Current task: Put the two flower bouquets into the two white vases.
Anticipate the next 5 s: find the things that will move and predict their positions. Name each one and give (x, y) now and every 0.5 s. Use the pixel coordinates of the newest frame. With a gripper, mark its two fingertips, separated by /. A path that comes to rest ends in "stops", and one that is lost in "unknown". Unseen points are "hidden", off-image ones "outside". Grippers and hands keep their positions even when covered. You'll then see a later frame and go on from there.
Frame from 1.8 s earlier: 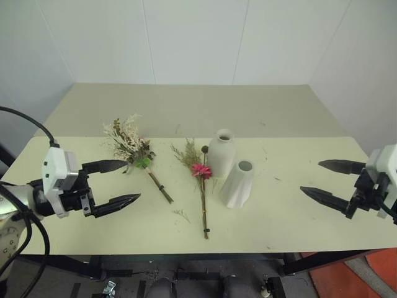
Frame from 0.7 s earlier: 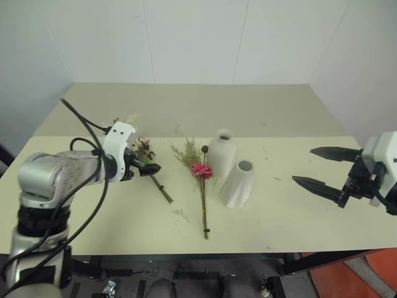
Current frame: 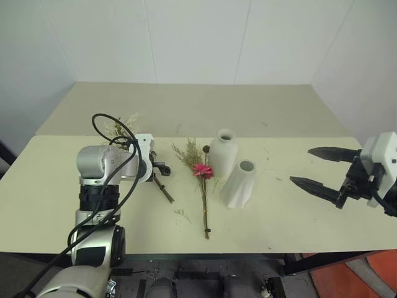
pale pink rose bouquet: (135, 152) (138, 153) (141, 145) (151, 82) (194, 36) (235, 38) (251, 50) (255, 59) (255, 77) (262, 96) (260, 98)
left gripper: (143, 171)/(164, 170) (147, 171)/(157, 171) (145, 168)/(151, 168) (155, 120)/(160, 121) (200, 77)/(205, 79) (237, 79)/(241, 82) (246, 94)/(250, 97) (244, 103)/(250, 107) (231, 116)/(244, 126) (194, 142)/(207, 158) (190, 170)/(207, 180)

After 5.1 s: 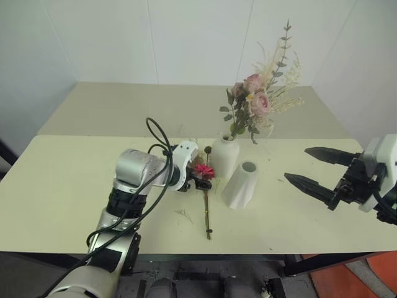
pale pink rose bouquet: (259, 97) (261, 98) (263, 99) (263, 99) (264, 99) (264, 99) stops
magenta daisy bouquet: (203, 179) (203, 179) (203, 179) (182, 141) (161, 104) (169, 65) (230, 56) (277, 73) (282, 77) (279, 84) (274, 91)
left gripper: (191, 176)/(209, 184) (196, 186)/(213, 192) (203, 191)/(209, 193) (185, 161)/(191, 163) (167, 131)/(172, 133) (181, 101)/(185, 102) (240, 89)/(244, 92) (280, 109)/(283, 112) (282, 113)/(286, 116) (277, 121)/(281, 124) (270, 128)/(274, 131)
right gripper: (305, 150)/(284, 174) (305, 150)/(284, 174) (303, 151)/(283, 174) (301, 151)/(282, 174) (300, 151)/(281, 174) (301, 155)/(283, 178) (307, 162)/(292, 188) (315, 165)/(299, 192) stops

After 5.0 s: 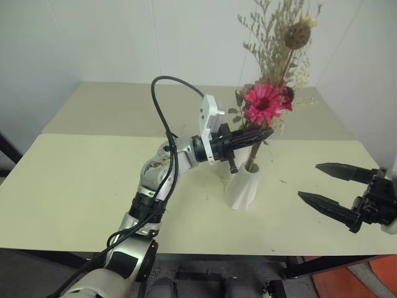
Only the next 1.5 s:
magenta daisy bouquet: (274, 91) (274, 107) (281, 127) (277, 132)
left gripper: (270, 128)/(274, 131) (265, 139)/(270, 146) (228, 151)/(236, 175) (172, 150)/(184, 175)

